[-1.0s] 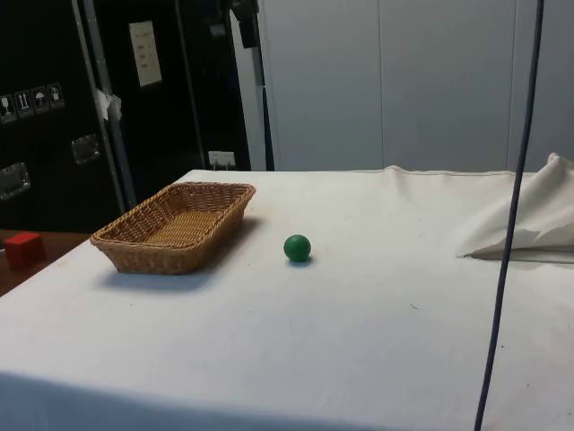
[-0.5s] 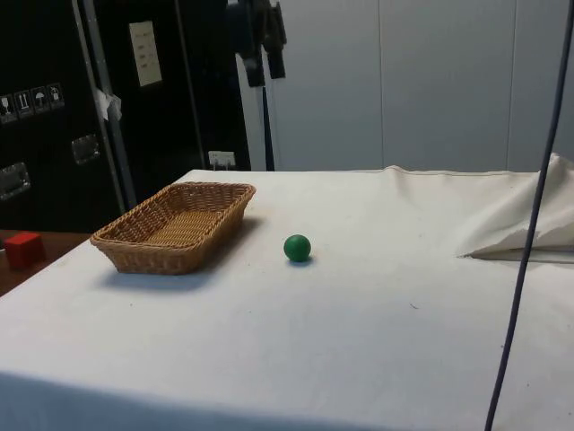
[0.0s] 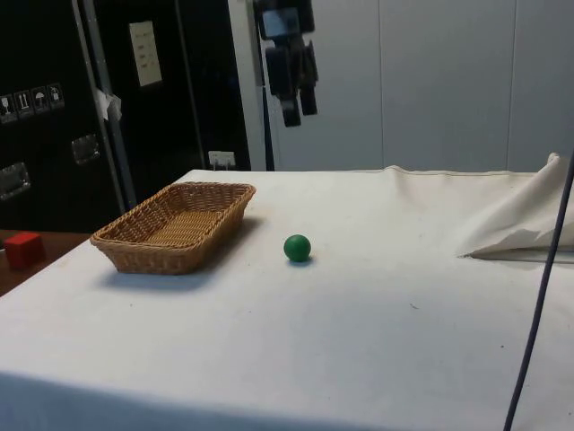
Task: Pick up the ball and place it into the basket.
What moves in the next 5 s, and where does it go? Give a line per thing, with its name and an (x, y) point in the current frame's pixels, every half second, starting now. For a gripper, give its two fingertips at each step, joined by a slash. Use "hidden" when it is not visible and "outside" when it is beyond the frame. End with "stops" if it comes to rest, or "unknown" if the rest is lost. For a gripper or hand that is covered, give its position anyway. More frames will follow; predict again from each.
green ball: (297, 248) (297, 248) (297, 248) (297, 248) (297, 248) (298, 247) (298, 246) (299, 246) (291, 217) (285, 189) (267, 178)
black robot gripper: (292, 124)/(309, 113) (298, 158)/(317, 143) (289, 190)/(310, 172) (288, 217)/(308, 197) (290, 235)/(308, 213) (291, 242)/(306, 222) (293, 249)/(305, 231) (293, 253)/(304, 237) (285, 225)/(297, 208) (279, 198)/(291, 182) (261, 186)/(273, 171)

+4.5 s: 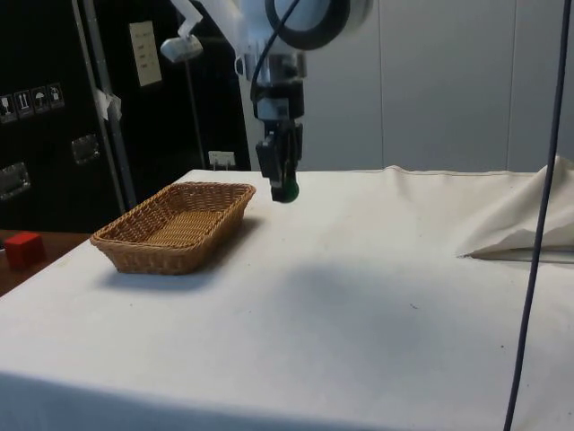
green ball: (285, 189) (267, 178) (249, 167) (223, 163) (193, 180) (177, 202) (182, 216) (189, 228) (196, 233) stops
black robot gripper: (279, 198)/(291, 182) (261, 186)/(273, 171) (242, 175)/(255, 160) (216, 171)/(229, 156) (185, 189)/(198, 173) (169, 210)/(182, 194) (175, 224)/(187, 208) (176, 233)/(192, 214) (175, 223)/(197, 202) (188, 201)/(210, 181) (210, 184)/(231, 166)

